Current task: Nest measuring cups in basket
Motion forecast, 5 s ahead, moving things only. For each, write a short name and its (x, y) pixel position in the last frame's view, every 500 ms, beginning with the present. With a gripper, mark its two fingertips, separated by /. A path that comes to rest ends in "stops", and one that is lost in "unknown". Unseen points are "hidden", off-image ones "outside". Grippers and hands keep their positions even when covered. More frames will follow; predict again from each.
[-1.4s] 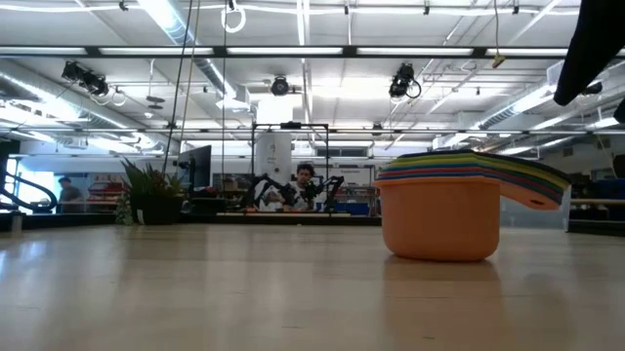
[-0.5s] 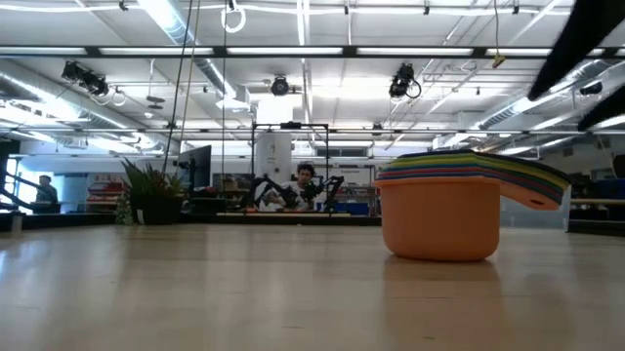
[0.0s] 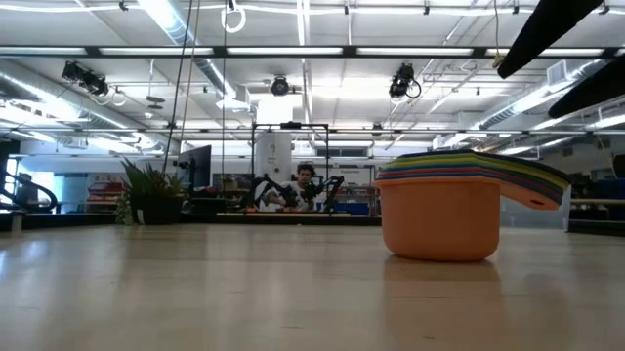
stack of colorful nested measuring cups: (454, 202) (454, 202) (454, 202) (454, 202) (454, 202) (454, 202) (454, 202) (453, 202) (451, 202) (444, 201) (436, 201)
robot's right gripper: (547, 115)/(501, 77) (528, 147)/(480, 105) (517, 170)/(468, 129) (506, 168)/(459, 128) (530, 184)/(460, 131) (523, 193)/(453, 143) (531, 228)/(454, 177) (530, 233)/(454, 187) (520, 228)/(451, 186) (487, 212)/(454, 190) (482, 213)/(447, 188)

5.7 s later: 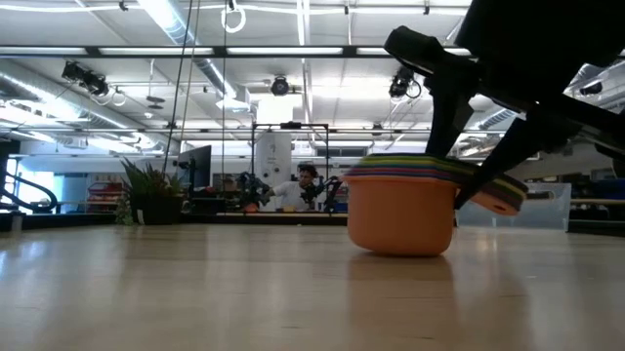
stack of colorful nested measuring cups: (415, 201) (420, 200) (425, 200) (428, 199) (431, 199) (435, 198) (439, 168) (444, 138) (447, 142) (448, 168) (449, 195)
robot's right gripper: (457, 208)/(427, 190) (457, 209)/(427, 191) (467, 198)/(435, 183) (460, 196)/(431, 181) (467, 194)/(439, 181) (471, 191)/(443, 180) (455, 151)/(433, 143) (457, 127)/(442, 123) (475, 112)/(463, 110) (477, 118)/(465, 115) (465, 128)/(457, 126)

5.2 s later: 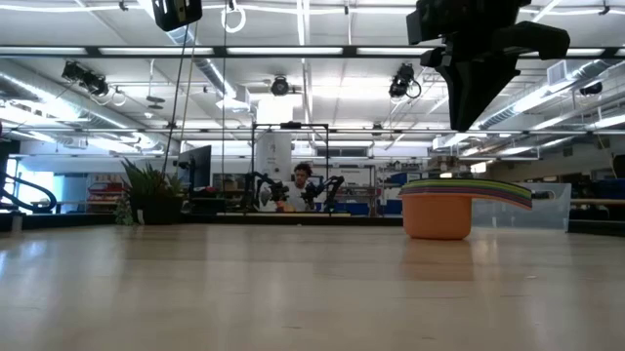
robot's left gripper: outside outside outside outside outside (251, 29)/(254, 18) (256, 28)/(258, 17) stops
robot's right gripper: (462, 130)/(456, 129) (472, 131)/(466, 132) (468, 126)/(452, 128) (499, 160)/(468, 157) (503, 160)/(469, 157) (485, 160)/(456, 153) (464, 159)/(441, 150) (464, 158)/(444, 153) (478, 156)/(459, 159) (465, 155)/(448, 156) (484, 186)/(447, 173)

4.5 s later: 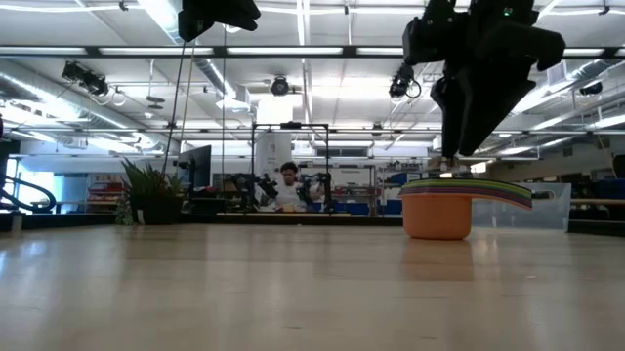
robot's right gripper: (465, 155)/(448, 156) (484, 186)/(447, 173) (473, 206)/(438, 181) (465, 219)/(433, 186) (472, 227)/(433, 198) (459, 221)/(427, 189) (458, 220)/(427, 187) (456, 218)/(433, 195) (450, 213)/(435, 198) stops

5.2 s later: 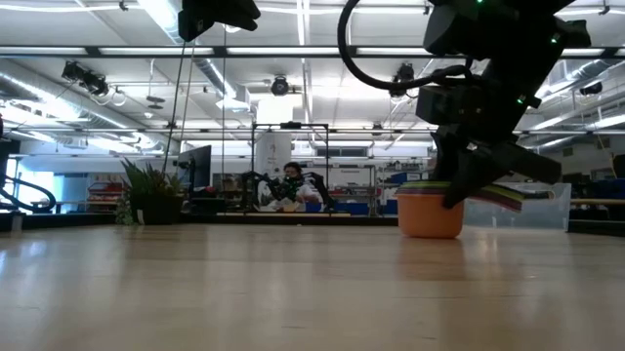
robot's left gripper: (256, 27)/(259, 16) (256, 27)/(260, 16) (256, 27)/(259, 16) (257, 27)/(260, 16) (257, 27)/(260, 16) (257, 26)/(259, 16) (257, 27)/(259, 16) (255, 28)/(257, 18) (254, 29)/(257, 19) (239, 46)/(240, 38) (229, 56)/(229, 50)
robot's right gripper: (449, 210)/(438, 200) (447, 205)/(437, 196) (443, 204)/(433, 196) (442, 204)/(433, 196) (441, 204)/(433, 196) (438, 201)/(431, 194) (431, 194)/(426, 189) (433, 196)/(427, 192) (435, 194)/(422, 184) (466, 171)/(448, 164) (479, 164)/(455, 156)

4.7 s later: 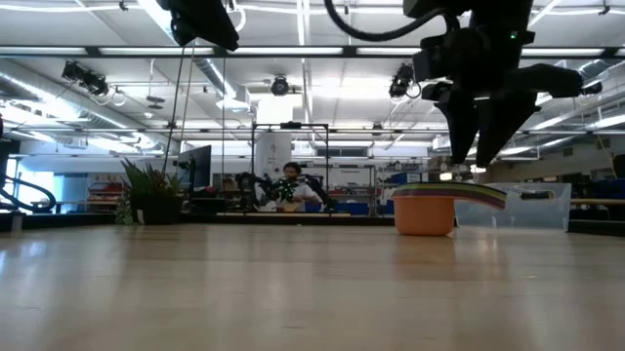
robot's left gripper: (237, 47)/(238, 40) (231, 57)/(231, 52) (243, 47)/(245, 40) (257, 32)/(259, 24) stops
robot's right gripper: (479, 168)/(457, 162) (479, 163)/(455, 155) (483, 164)/(456, 157) (481, 164)/(454, 156) (467, 162)/(445, 153) (451, 158)/(431, 149) (463, 167)/(435, 145) (463, 193)/(434, 165) (448, 200)/(426, 170) (448, 208)/(427, 184) (445, 209)/(424, 185)

